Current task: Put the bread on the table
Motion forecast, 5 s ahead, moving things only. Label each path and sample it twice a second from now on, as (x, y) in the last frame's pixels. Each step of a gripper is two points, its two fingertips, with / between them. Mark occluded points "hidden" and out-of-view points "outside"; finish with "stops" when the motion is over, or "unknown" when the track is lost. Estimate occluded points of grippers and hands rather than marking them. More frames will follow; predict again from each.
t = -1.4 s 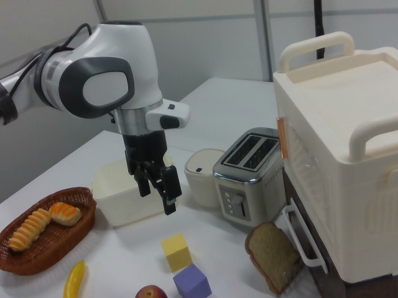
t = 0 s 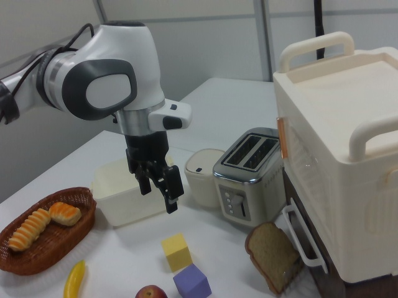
short golden bread bun: (65, 214) (65, 214) (65, 214) (65, 214) (65, 214) (65, 214) (65, 214) (65, 214) (66, 212) (67, 207) (69, 195)
gripper: (172, 210)/(149, 194) (177, 209)/(153, 193) (178, 210)/(153, 194) (179, 214)/(154, 199) (164, 206)/(138, 193) (116, 190)/(86, 189) (81, 192)/(51, 196) (80, 206)/(53, 212) (81, 216)/(56, 222) (76, 225)/(65, 229) (74, 205)/(71, 206)

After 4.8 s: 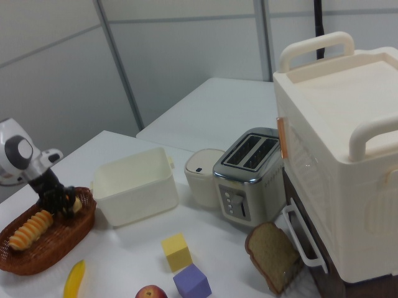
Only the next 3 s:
short golden bread bun: (68, 204) (69, 181) (87, 208) (108, 245) (129, 283) (132, 289) (132, 289)
gripper: (73, 217)/(70, 218) (74, 190)/(72, 191) (73, 197)/(69, 197) (114, 210)/(93, 212) (153, 207)/(116, 208) (180, 208)/(150, 198) (179, 208)/(151, 196)

